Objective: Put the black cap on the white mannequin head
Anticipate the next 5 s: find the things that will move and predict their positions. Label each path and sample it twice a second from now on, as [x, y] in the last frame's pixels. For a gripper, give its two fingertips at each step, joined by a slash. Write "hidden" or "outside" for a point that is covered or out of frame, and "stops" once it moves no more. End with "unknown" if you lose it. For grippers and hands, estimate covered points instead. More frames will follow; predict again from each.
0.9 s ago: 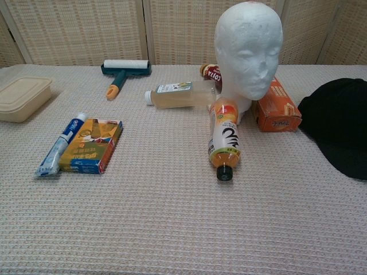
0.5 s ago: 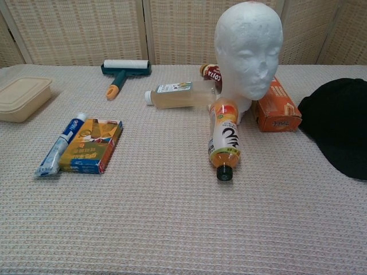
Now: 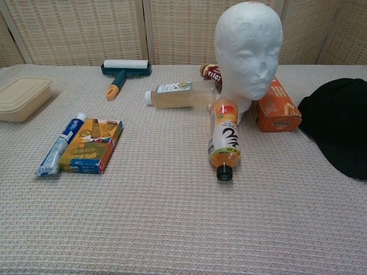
black baseball cap: [346, 124] [346, 124] [346, 123] [346, 119] [344, 108] [344, 91] [349, 60] [336, 4] [269, 1] [260, 15] [260, 27]
black robot gripper: outside outside outside outside outside outside outside outside outside [298, 16]/[300, 25] [317, 16]/[306, 48]

